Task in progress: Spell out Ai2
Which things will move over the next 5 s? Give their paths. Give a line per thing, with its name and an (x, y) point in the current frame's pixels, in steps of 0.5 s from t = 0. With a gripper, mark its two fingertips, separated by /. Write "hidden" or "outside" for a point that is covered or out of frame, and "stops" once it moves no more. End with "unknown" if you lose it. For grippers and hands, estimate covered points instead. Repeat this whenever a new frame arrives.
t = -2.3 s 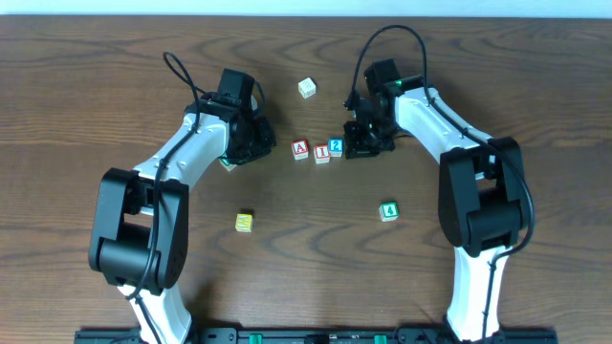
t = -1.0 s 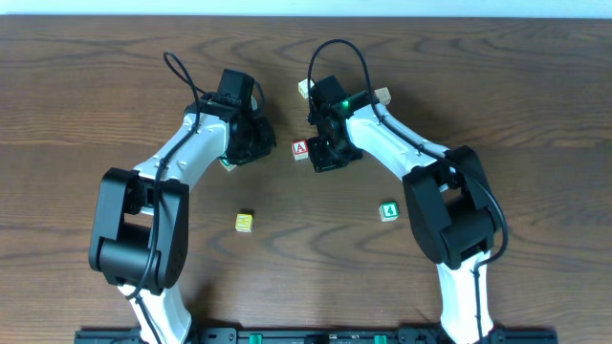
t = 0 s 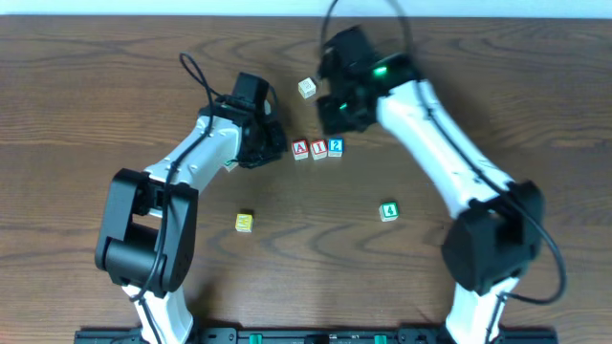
robot's left gripper: (280, 153)/(280, 153) (283, 153)/(284, 152) (287, 147)/(288, 147) (292, 146)/(293, 145) (294, 146)/(295, 146) (295, 146)/(295, 146) (295, 146)/(295, 146) (295, 146)/(295, 146) (293, 146)/(294, 146) (257, 125)/(258, 125) (192, 99)/(243, 97)
robot's right gripper: (330, 123)/(330, 123) (373, 123)/(373, 123) (364, 139)/(364, 139) (358, 145)/(358, 145) (346, 148)/(346, 148) (342, 152)/(342, 152) (344, 150)/(344, 150) (341, 146)/(341, 146) (345, 148)/(345, 148) (367, 123)/(367, 123) (407, 100)/(470, 87)

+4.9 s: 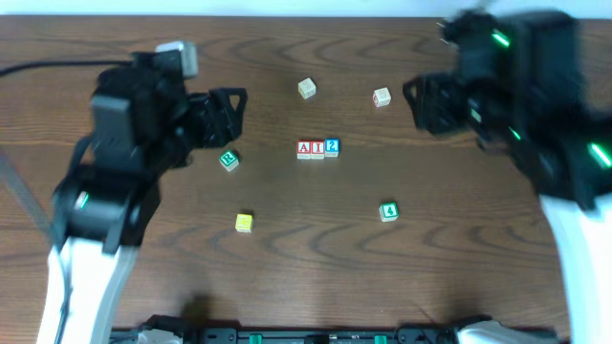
robot's left gripper: (209, 94)/(243, 91) (185, 117)/(238, 116) (169, 147)/(223, 142) (127, 197)/(176, 183) (143, 222)/(186, 208) (137, 217)/(183, 205) stops
robot's right gripper: (403, 85)/(441, 79) (429, 133)/(498, 117) (429, 136)/(498, 120) (429, 140)/(497, 124) (429, 140)/(497, 124) (429, 140)/(497, 124) (429, 140)/(497, 124) (433, 141)/(503, 124) (435, 226)/(496, 210) (410, 237)/(459, 225) (403, 243)/(450, 232)

